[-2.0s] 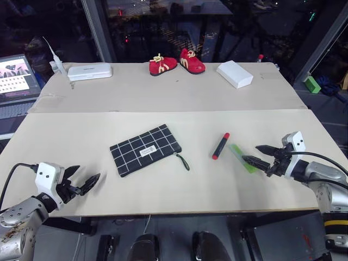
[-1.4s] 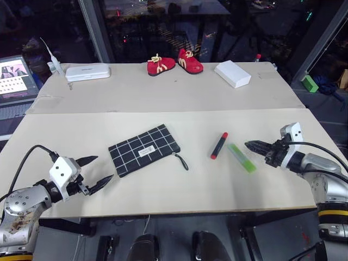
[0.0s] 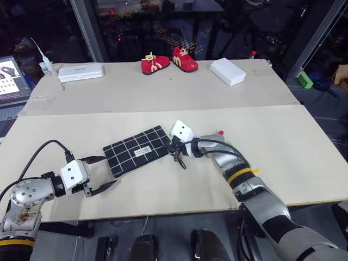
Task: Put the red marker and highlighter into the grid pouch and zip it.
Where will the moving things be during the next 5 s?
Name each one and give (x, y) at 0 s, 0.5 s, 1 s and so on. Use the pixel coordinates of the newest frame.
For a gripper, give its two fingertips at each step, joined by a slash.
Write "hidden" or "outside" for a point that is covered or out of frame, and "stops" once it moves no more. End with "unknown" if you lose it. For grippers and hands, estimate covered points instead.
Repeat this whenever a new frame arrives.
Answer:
black grid zipper pouch: (140, 151) (144, 151) (146, 149) (147, 144) (147, 138) (147, 135) (149, 133) (151, 132) (153, 131) (154, 128) (156, 126)
left gripper: (107, 158)/(118, 180) (119, 149)/(129, 172) (130, 152)/(137, 167) (139, 156)/(141, 158) (142, 147)/(144, 149) (141, 142)/(143, 144) (142, 139)/(145, 142) (144, 139)/(146, 141) (146, 138)/(148, 140) (147, 136)/(149, 139) (148, 135)/(151, 137)
right gripper: (165, 144)/(163, 146) (170, 143)/(168, 145) (171, 142)/(169, 145) (172, 136)/(170, 139) (175, 128)/(172, 131) (178, 127)/(172, 131) (178, 128)/(172, 133) (172, 133)/(169, 135) (163, 136)/(160, 140) (162, 133)/(156, 141) (160, 130)/(152, 141)

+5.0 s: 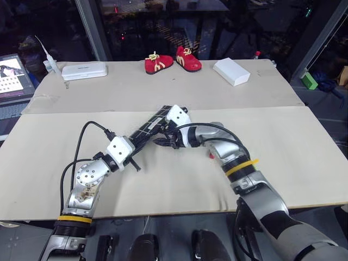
black grid zipper pouch: (156, 126) (160, 133) (159, 136) (162, 138) stops
green highlighter: hidden (241, 158) (241, 158) (241, 158) (226, 147) (211, 136) (204, 140) (197, 140) (189, 140) (183, 140) (177, 139)
left gripper: (148, 135)/(151, 137) (150, 138)/(152, 140) (148, 144)/(150, 146) (150, 142)/(152, 145) (150, 143)/(152, 145) (150, 144)/(152, 146) (150, 145)/(152, 147) stops
right gripper: (160, 130)/(152, 141) (207, 129)/(198, 144) (248, 139)/(234, 148) (248, 151)/(234, 158) (229, 141)/(220, 150) (210, 132)/(206, 141) (203, 135)/(200, 144) (196, 135)/(193, 144) (186, 136)/(185, 144) (197, 132)/(192, 143) (207, 128)/(199, 141)

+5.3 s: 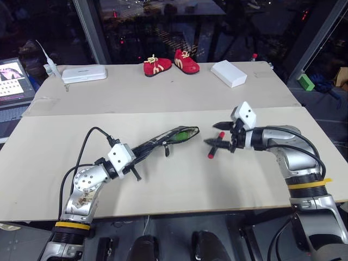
red and black marker: (219, 146) (219, 146) (220, 147) (214, 143) (207, 139) (200, 134) (190, 138) (179, 139) (169, 140) stops
green highlighter: (173, 139) (171, 139) (171, 138) (172, 138) (173, 138) (175, 138) (177, 138) (180, 137) (180, 136) (179, 136) hidden
right gripper: (213, 126)/(203, 140) (221, 134)/(209, 139) (222, 141)/(208, 145) (215, 139)/(205, 143) (206, 135)/(201, 139) (197, 131)/(198, 135) (196, 128)/(196, 137) (198, 119)/(197, 134) (203, 126)/(200, 143) (180, 145)/(171, 156) (171, 150)/(163, 161)

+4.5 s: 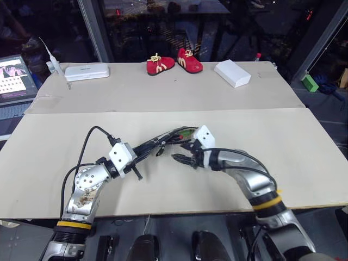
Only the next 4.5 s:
black grid zipper pouch: (165, 139) (164, 138) (164, 138) (164, 139) (165, 139) (167, 139) (169, 139) (181, 150) (183, 159) (180, 159)
left gripper: (152, 145)/(154, 147) (152, 145)/(154, 147) (152, 145)/(154, 147) (152, 146)/(154, 148) (153, 145)/(155, 147) (154, 145)/(157, 147) (156, 145)/(158, 147) (167, 156)/(167, 158) (169, 157)/(170, 176) (113, 141)/(130, 150)
right gripper: (180, 145)/(171, 156) (171, 150)/(163, 161) (163, 149)/(154, 160) (159, 148)/(154, 153) (181, 142)/(179, 145) (202, 136)/(200, 140) (220, 140)/(212, 147) (234, 146)/(227, 156) (234, 144)/(227, 154) (249, 146)/(241, 153)

